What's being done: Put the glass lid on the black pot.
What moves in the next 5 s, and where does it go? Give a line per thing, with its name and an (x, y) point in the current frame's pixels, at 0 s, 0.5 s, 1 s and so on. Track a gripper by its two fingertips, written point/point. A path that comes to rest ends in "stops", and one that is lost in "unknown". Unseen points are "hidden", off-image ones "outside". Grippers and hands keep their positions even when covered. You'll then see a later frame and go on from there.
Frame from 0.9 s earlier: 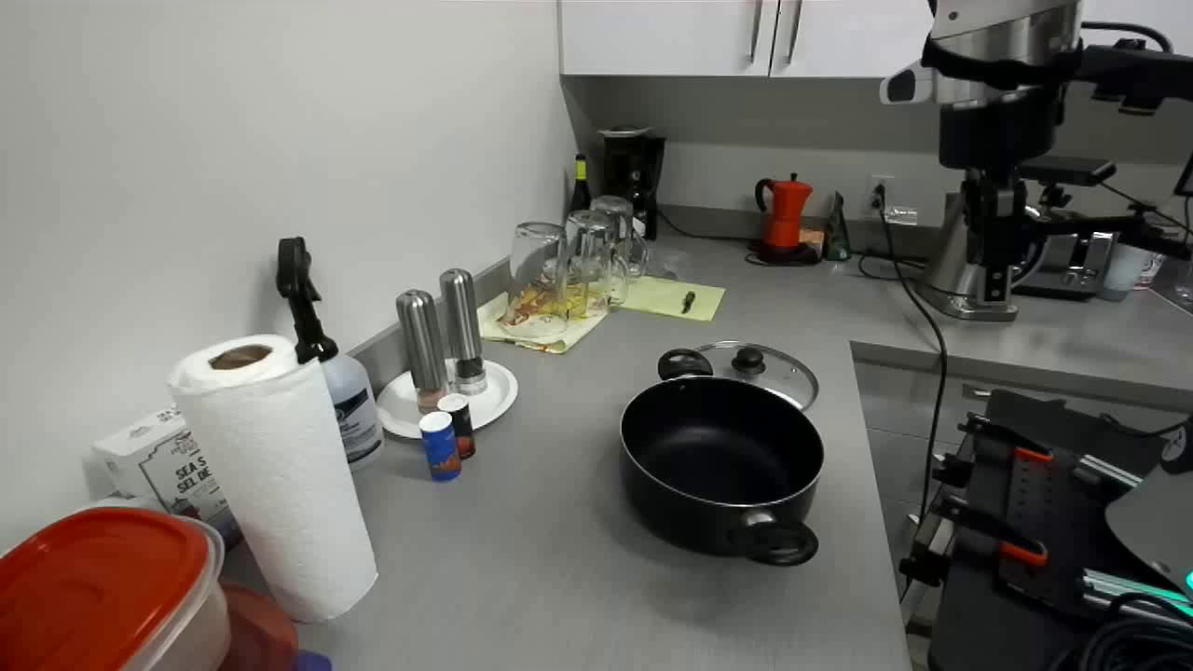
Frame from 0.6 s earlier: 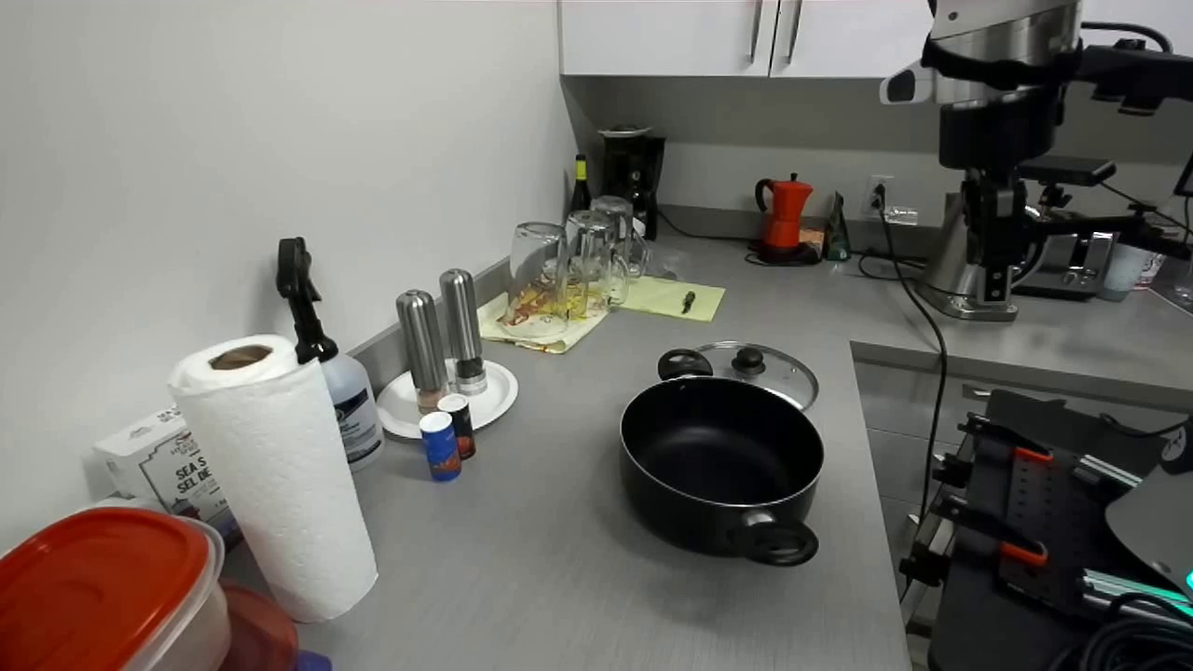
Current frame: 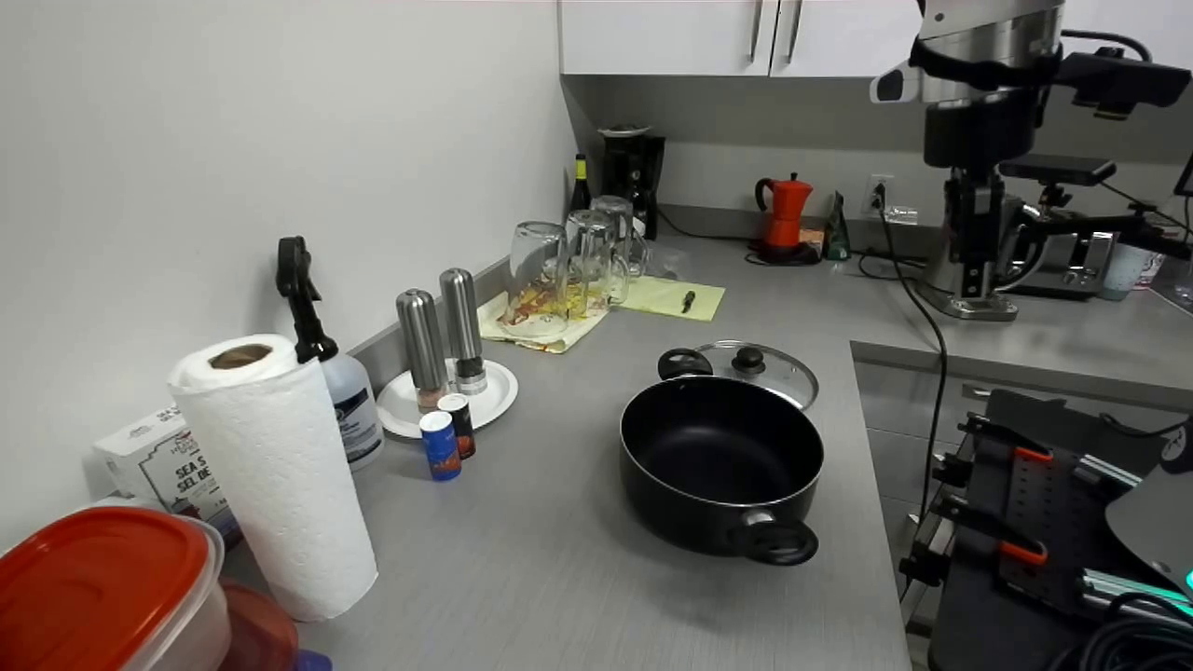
glass lid with black knob: (748, 376) (748, 376) (748, 376) (748, 376) (748, 376) (748, 376) (748, 376) (748, 376) (749, 368) (754, 345) (760, 317)
gripper: (958, 261)/(964, 297) (884, 271)/(870, 297) (833, 294)/(808, 313) (791, 320)/(762, 336) (772, 330)/(742, 346) (764, 338)/(733, 353) (763, 344)/(731, 358) (760, 349)/(732, 361) (755, 360)/(738, 368) (760, 347)/(742, 353) (772, 288)/(755, 292)

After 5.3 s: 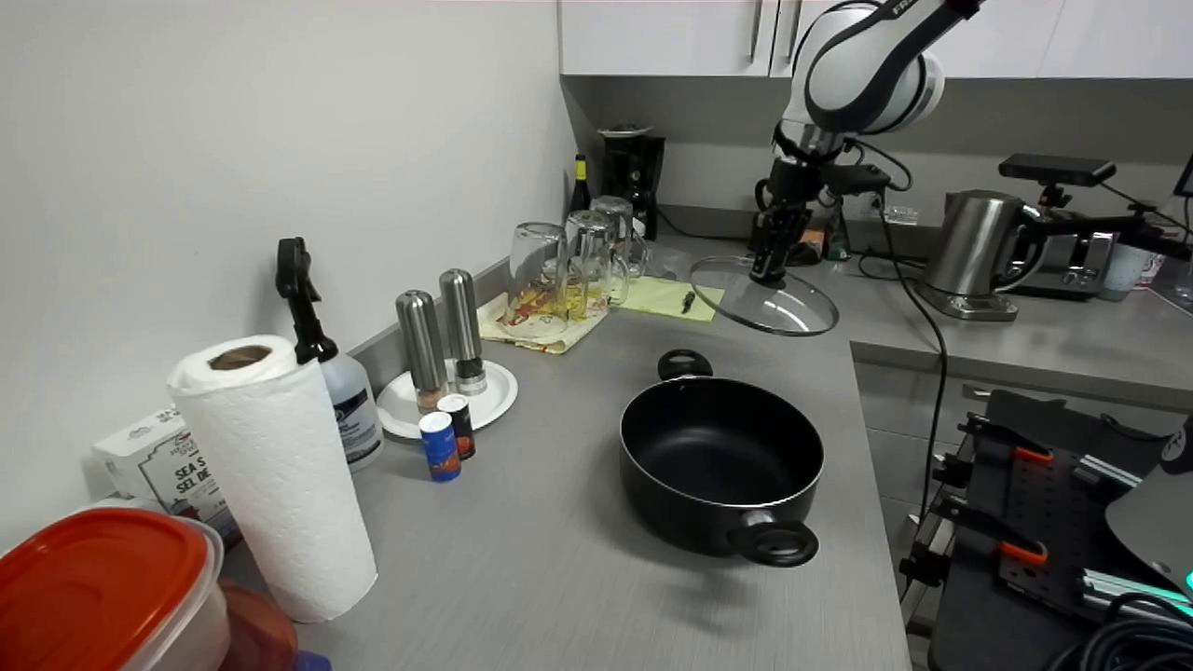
glass lid with black knob: (764, 296) (754, 303) (746, 335) (738, 368) (731, 400) (725, 416) (721, 426) (721, 430) (723, 433) stops
gripper: (774, 270)/(759, 275) (761, 270)/(751, 278) (746, 297)/(741, 309) (738, 333)/(737, 349) (724, 359)/(726, 378) (716, 375)/(719, 395) (713, 383)/(717, 404) (712, 386)/(715, 407) (712, 387)/(716, 408) (719, 396)/(724, 417) (721, 395)/(728, 421)

